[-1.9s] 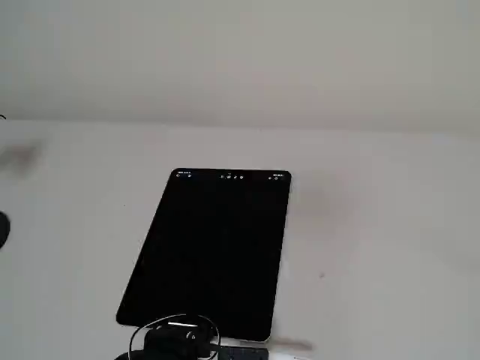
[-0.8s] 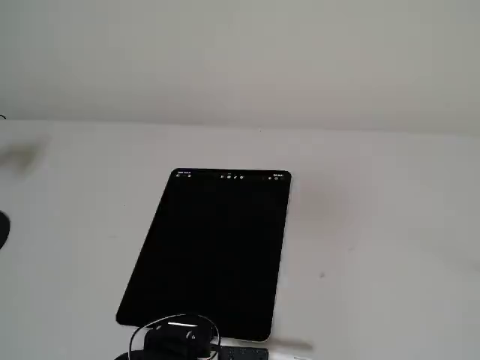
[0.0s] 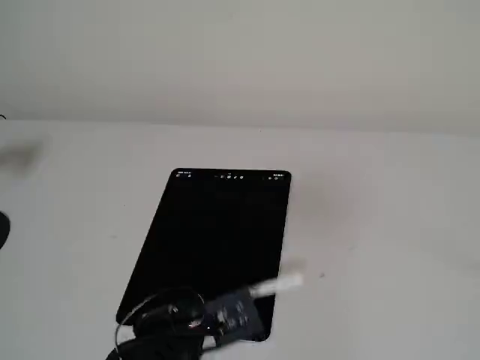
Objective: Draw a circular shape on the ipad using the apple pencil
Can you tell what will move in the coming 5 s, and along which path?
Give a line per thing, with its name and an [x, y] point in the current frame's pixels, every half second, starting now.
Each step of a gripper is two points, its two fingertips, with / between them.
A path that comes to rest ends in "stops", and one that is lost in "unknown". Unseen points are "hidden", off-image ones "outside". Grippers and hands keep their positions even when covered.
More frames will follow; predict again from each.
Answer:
white Apple Pencil: [237, 295] [196, 209] [213, 180] [220, 181] [223, 182] [210, 183] [200, 190] [205, 192] [215, 188] [214, 186] [213, 183]
black robot gripper: [187, 304]/[191, 315] [185, 240]/[195, 242] [209, 207]/[221, 207] [217, 208]/[228, 207] [221, 209]/[231, 207] [209, 210]/[220, 208] [200, 219]/[211, 216] [208, 221]/[219, 217] [218, 215]/[229, 211] [218, 213]/[229, 209] [217, 210]/[227, 206]

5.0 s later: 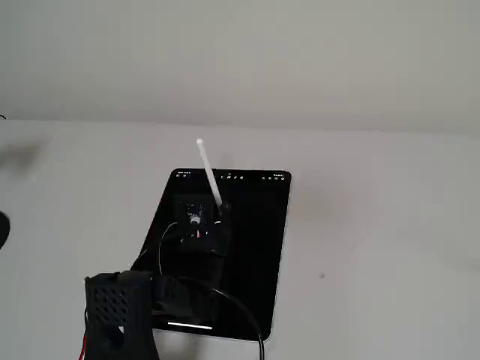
white Apple Pencil: [213, 183] [234, 148] [239, 185] [233, 261] [240, 327] [241, 336] stops
black robot gripper: [217, 210]/[227, 206] [208, 167]/[217, 175] [187, 184]/[190, 198] [179, 254]/[181, 269] [191, 317]/[190, 328] [192, 323]/[191, 335] stops

